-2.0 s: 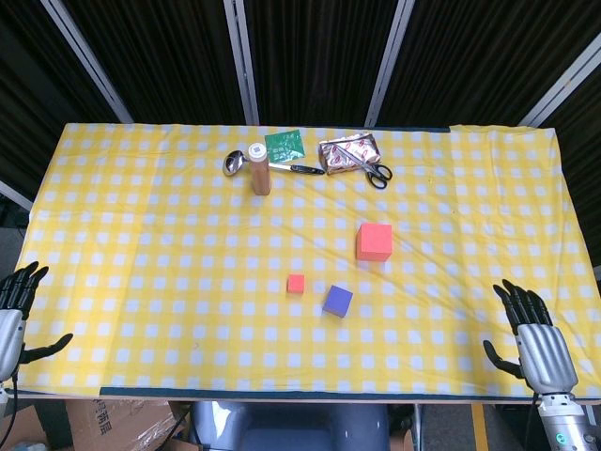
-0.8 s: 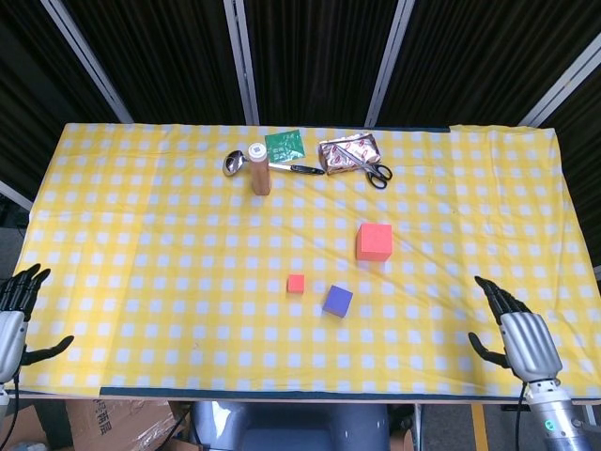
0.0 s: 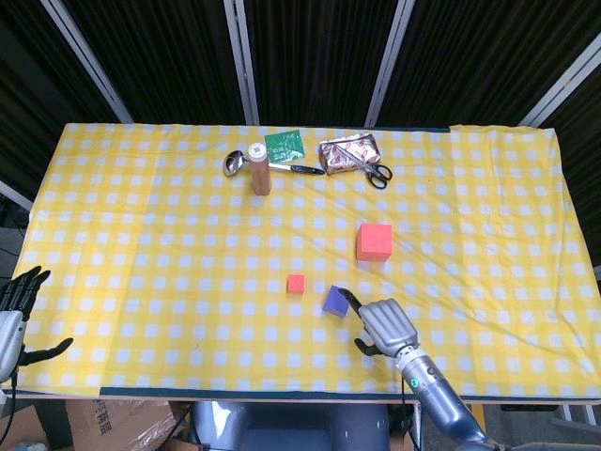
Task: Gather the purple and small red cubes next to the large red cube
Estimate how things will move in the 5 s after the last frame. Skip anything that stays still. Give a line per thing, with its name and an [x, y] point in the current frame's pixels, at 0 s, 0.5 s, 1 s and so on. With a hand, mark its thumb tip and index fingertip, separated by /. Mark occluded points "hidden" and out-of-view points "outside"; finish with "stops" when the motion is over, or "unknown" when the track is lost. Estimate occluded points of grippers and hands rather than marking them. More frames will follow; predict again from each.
purple cube: [337, 302] [337, 302] [337, 302] [337, 302] [337, 303] [328, 313] [327, 315] [328, 316] [329, 316] [317, 287] [312, 252]
right robot hand: [357, 340]/[339, 289] [338, 321]/[324, 272] [337, 321]/[327, 282] [337, 319]/[326, 275] [350, 323]/[340, 286] [338, 334]/[327, 297] [333, 334]/[322, 297] [327, 332]/[318, 299] [326, 330]/[319, 302] [314, 301]/[308, 272] [305, 266]/[302, 238]

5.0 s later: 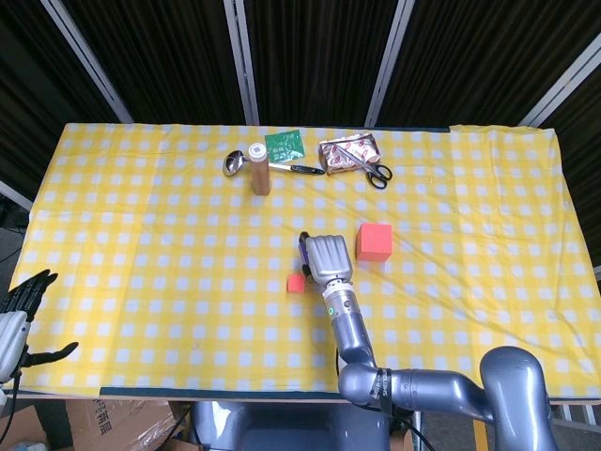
purple cube: [312, 252] [327, 238] [337, 237] [346, 240] stops
right robot hand: [305, 266]/[302, 238] [318, 250]/[317, 224] [325, 249]/[326, 222] [337, 252]/[337, 223] [340, 256]/[341, 227] [337, 260]/[335, 218] [321, 265]/[316, 222] [315, 286]/[304, 243] [328, 268]/[320, 221] [336, 261]/[331, 220] [340, 258]/[338, 225]

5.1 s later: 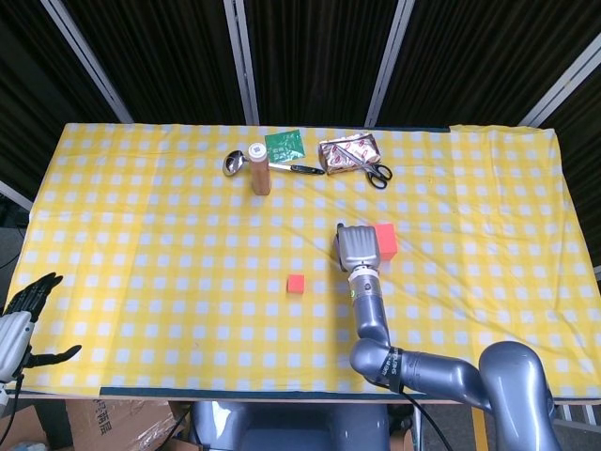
right robot hand: [341, 257]/[340, 226] [342, 259]/[341, 228] [345, 261]/[344, 228] [340, 266]/[335, 221] [325, 277]/[316, 232] [312, 302]/[301, 261] [304, 305]/[297, 270] [297, 300]/[292, 266] [295, 299]/[289, 265] [295, 296]/[291, 265] [293, 292]/[291, 267]

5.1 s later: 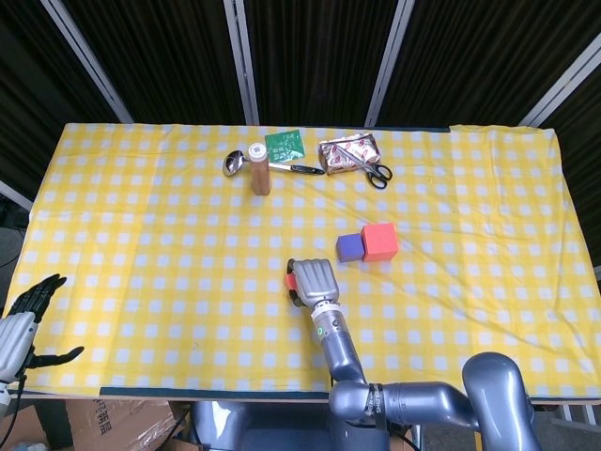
small red cube: [295, 281] [298, 259] [308, 253] [315, 253] [321, 255] [323, 254] [322, 252] [322, 252] [322, 252] [327, 251] [335, 249]
right robot hand: [292, 291]/[291, 267] [295, 269]/[295, 245] [305, 262]/[304, 239] [312, 262]/[311, 239] [318, 264]/[318, 241] [319, 265]/[318, 237] [317, 269]/[314, 234] [316, 288]/[311, 251] [313, 294]/[307, 257] [320, 290]/[316, 253] [326, 285]/[322, 249]

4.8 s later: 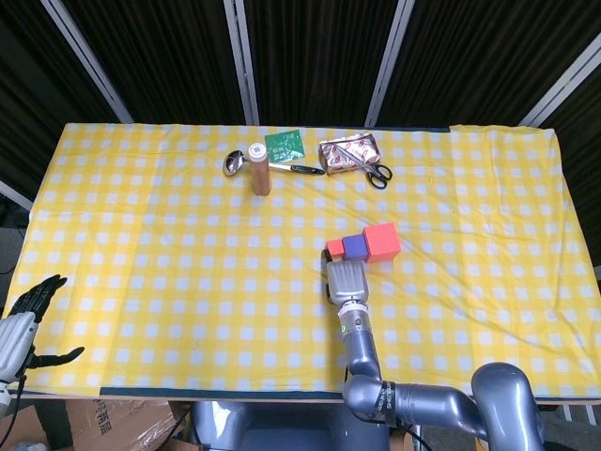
right robot hand: [329, 285]/[326, 250] [322, 287]/[317, 248] [324, 280]/[320, 239] [330, 274]/[327, 236] [332, 273]/[330, 238] [332, 275]/[331, 239] [333, 277]/[331, 241] [334, 279]/[331, 243] stops

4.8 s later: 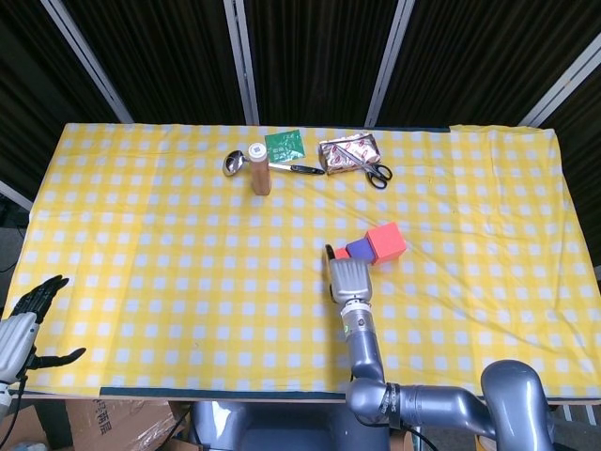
left robot hand: [85, 349]/[69, 279] [85, 350]/[69, 279] [85, 350]/[69, 279] [85, 350]/[69, 279] [86, 350]/[69, 279] [86, 350]/[69, 279] [85, 350]/[69, 279] [85, 350]/[69, 279] [85, 350]/[67, 280] [79, 345]/[60, 276] [75, 341]/[55, 272]
right robot hand: [332, 285]/[328, 245] [332, 288]/[329, 248] [338, 290]/[334, 250] [337, 292]/[332, 251] [339, 292]/[335, 252] [335, 300]/[329, 259] [336, 307]/[329, 264] [342, 306]/[337, 264] [338, 312]/[331, 269] [407, 320]/[402, 272] [459, 325]/[455, 273]

